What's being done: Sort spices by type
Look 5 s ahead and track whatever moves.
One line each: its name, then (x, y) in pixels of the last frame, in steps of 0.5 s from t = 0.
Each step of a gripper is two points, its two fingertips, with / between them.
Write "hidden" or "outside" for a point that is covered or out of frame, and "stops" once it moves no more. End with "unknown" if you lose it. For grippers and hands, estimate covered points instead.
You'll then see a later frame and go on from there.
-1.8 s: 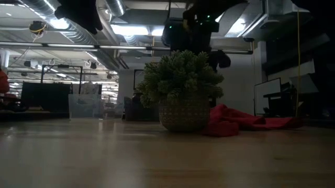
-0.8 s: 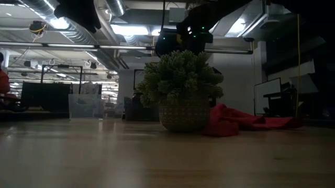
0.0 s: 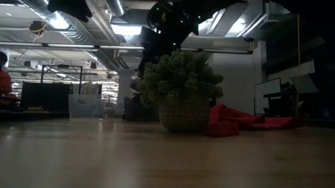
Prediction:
small brown spice jar with silver lid: (137, 85) (126, 72) (122, 66) (119, 57) (117, 49) (116, 51) (114, 57) (106, 72) (106, 88) (104, 96) (106, 103)
robot's left gripper: (88, 21)/(92, 18) (99, 34)/(101, 34) (115, 49)/(113, 53) (119, 56)/(118, 59) (118, 58)/(118, 61) (119, 58)/(119, 60) (114, 60)/(114, 63) (105, 75)/(110, 76) (107, 89)/(114, 90) (104, 94)/(112, 94) (104, 103)/(112, 103)
robot's right gripper: (142, 78)/(138, 74) (131, 67)/(129, 61) (126, 60)/(127, 56) (123, 56)/(124, 52) (119, 47)/(120, 45) (119, 48)/(121, 45) (134, 56)/(138, 50) (177, 40)/(180, 38) (196, 33)/(198, 36) (209, 45)/(212, 50) (217, 55)/(218, 61)

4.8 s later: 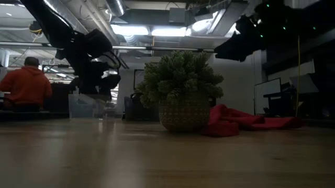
small brown spice jar with silver lid: (104, 100) (109, 105) (110, 105) (111, 106) (110, 106) stops
robot's left gripper: (102, 100)/(110, 100) (106, 106)/(114, 106) (107, 106)/(115, 107) (108, 106)/(116, 107) (105, 108)/(113, 109) stops
robot's right gripper: (213, 50)/(215, 55) (222, 63)/(222, 69) (222, 64)/(222, 70) (222, 64)/(222, 70) (226, 56)/(224, 62) (227, 52)/(225, 58) (236, 55)/(234, 60) (241, 66)/(240, 71) (243, 61)/(240, 67) (248, 70)/(248, 75) (251, 87)/(254, 91)

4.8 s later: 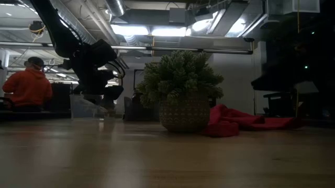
clear plastic bin: (94, 107) (94, 107) (94, 107) (94, 107) (94, 107) (95, 107) (95, 107) (96, 107) (98, 107) (99, 107) (100, 107)
robot's left gripper: (103, 107)/(111, 109) (104, 107)/(113, 108) (105, 107)/(113, 108) (105, 107)/(113, 108) (104, 107)/(113, 108) (106, 105)/(114, 107) (107, 105)/(115, 106) (108, 105)/(116, 106) (109, 105)/(117, 106) (107, 104)/(120, 105) (117, 82)/(128, 82)

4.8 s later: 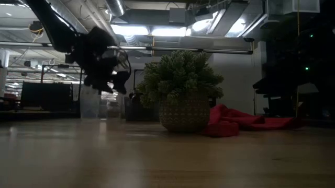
robot's left gripper: (113, 93)/(125, 94) (118, 62)/(129, 57) (106, 52)/(113, 44) (104, 42)/(104, 31) (95, 49)/(93, 36) (94, 61)/(92, 49) (94, 62)/(92, 53) (93, 60)/(92, 56) stops

